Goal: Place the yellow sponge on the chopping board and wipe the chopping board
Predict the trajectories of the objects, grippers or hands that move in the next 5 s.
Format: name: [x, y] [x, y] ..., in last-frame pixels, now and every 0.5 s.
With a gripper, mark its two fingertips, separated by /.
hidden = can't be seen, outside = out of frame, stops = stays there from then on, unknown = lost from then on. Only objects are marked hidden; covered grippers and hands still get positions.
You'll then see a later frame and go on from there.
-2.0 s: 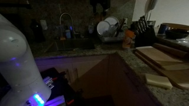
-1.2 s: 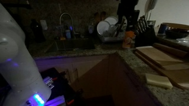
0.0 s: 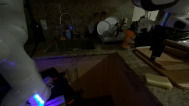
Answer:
yellow sponge: [158, 81] [158, 81] [158, 81] [158, 81] [158, 81] [158, 81] [158, 80] [160, 79] [160, 78] [160, 78] [160, 75]
gripper: [153, 60]/[151, 51] [153, 75]/[149, 65] [157, 77]/[152, 67] [163, 85]/[158, 74] [163, 86]/[159, 75] [161, 85]/[156, 74] [158, 83]/[155, 75] [160, 81]/[159, 77] [160, 80]/[160, 80] [160, 80]/[160, 80] [160, 77]/[160, 77]

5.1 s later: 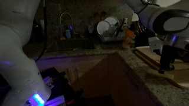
yellow sponge: [161, 74] [164, 46] [164, 36] [164, 36] [169, 40] [172, 45] [171, 54] [168, 61] [162, 61] [155, 57] [148, 55]
gripper: [161, 74]/[161, 74] [167, 42]/[166, 42] [165, 35]/[165, 35] [165, 36]/[165, 36] [171, 39]/[171, 39] [173, 45]/[173, 45] [171, 54]/[171, 54] [170, 64]/[170, 64] [163, 64]/[163, 64] [154, 59]/[154, 59] [149, 56]/[149, 56]

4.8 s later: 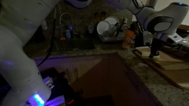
yellow sponge: [150, 56] [144, 53] [144, 52] [160, 56] [168, 57] [166, 57] [165, 58] [163, 61] [153, 57] [144, 52] [144, 51]
gripper: [151, 58]/[151, 58] [145, 54]/[145, 54] [141, 54]/[141, 54] [164, 52]/[164, 52] [171, 65]/[171, 65] [167, 58]/[167, 58] [165, 57]/[165, 57] [164, 61]/[164, 61] [156, 60]/[156, 60] [139, 52]/[139, 52] [148, 50]/[148, 50]

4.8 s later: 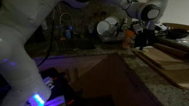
yellow sponge: [141, 50] [150, 53] [159, 57] [161, 57] [147, 52] [147, 53] [161, 61] [164, 63] [155, 58] [146, 52] [145, 51]
gripper: [140, 50]/[140, 50] [161, 52]/[161, 52] [168, 58]/[168, 58] [160, 57]/[160, 57] [140, 50]/[140, 49] [145, 52]/[145, 52] [162, 63]/[162, 63] [164, 63]/[164, 63] [150, 52]/[150, 51] [145, 51]/[145, 51] [145, 52]/[145, 52]

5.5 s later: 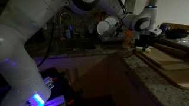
yellow sponge: [143, 49] [162, 59] [171, 60] [180, 61] [172, 60] [161, 58] [148, 52] [151, 54] [165, 62] [170, 65] [166, 62]
gripper: [144, 51]/[144, 50] [160, 60]/[160, 60] [179, 77]/[179, 77] [185, 63]/[185, 63] [172, 63]/[172, 62] [161, 60]/[161, 60] [146, 52]/[146, 52] [144, 51]/[144, 51] [163, 61]/[163, 61] [171, 68]/[171, 68] [166, 63]/[166, 63]

